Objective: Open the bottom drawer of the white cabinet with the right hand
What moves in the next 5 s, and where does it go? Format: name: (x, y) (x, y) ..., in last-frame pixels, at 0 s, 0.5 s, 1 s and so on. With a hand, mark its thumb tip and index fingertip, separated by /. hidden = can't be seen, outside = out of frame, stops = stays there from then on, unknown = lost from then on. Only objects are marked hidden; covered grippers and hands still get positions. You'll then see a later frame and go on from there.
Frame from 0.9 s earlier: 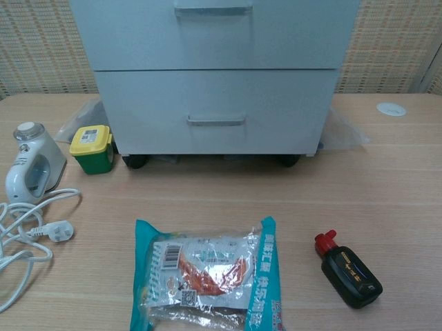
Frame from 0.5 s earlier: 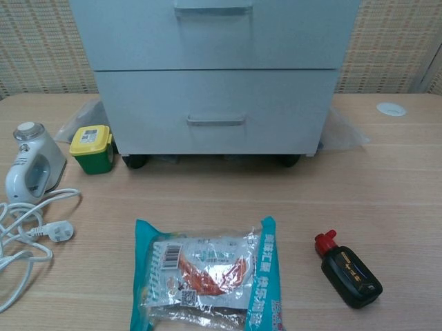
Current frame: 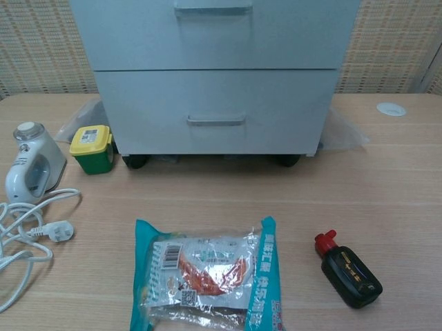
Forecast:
white drawer with handle: (217, 110) (217, 110) (217, 110) (217, 110) (217, 110) (217, 110) (216, 116) (216, 123) (216, 131) (215, 141) (215, 149)
right robot hand: outside (410, 139)/(351, 85) (332, 145)/(281, 102) (283, 151)/(240, 115) (269, 153)/(229, 119) (264, 156)/(226, 120) (268, 167)/(226, 129) (274, 182)/(225, 142) (279, 199)/(225, 159) (286, 221)/(223, 179) (296, 232)/(218, 185)

